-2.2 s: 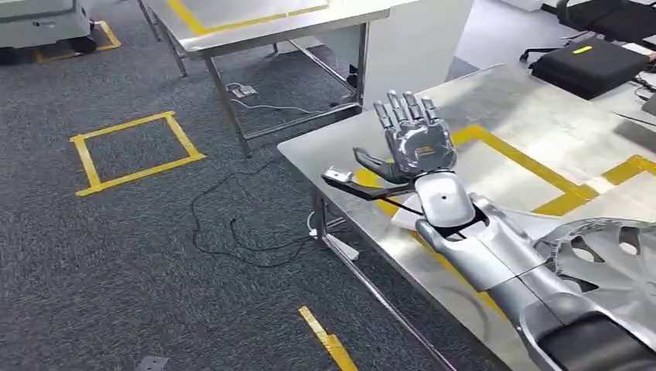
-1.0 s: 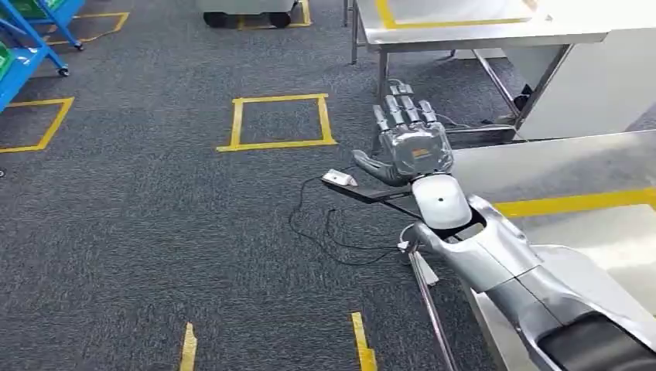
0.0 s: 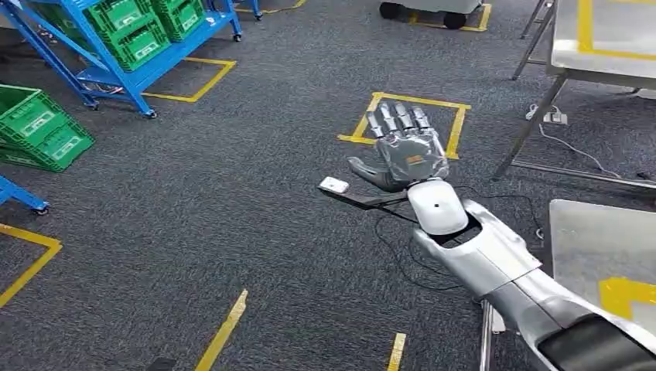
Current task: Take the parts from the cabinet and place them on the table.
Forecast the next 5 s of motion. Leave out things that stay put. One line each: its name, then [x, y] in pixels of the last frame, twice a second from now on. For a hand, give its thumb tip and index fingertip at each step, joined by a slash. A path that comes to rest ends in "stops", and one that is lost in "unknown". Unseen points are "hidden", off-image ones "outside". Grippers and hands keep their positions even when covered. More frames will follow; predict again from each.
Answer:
right robot hand: [350, 159]/[369, 113] [352, 169]/[371, 126] [355, 179]/[374, 140] [349, 180]/[368, 138] [366, 195]/[386, 156] [388, 215]/[412, 180] [419, 239]/[447, 209] [463, 269]/[495, 246] [498, 293]/[533, 276] outside outside

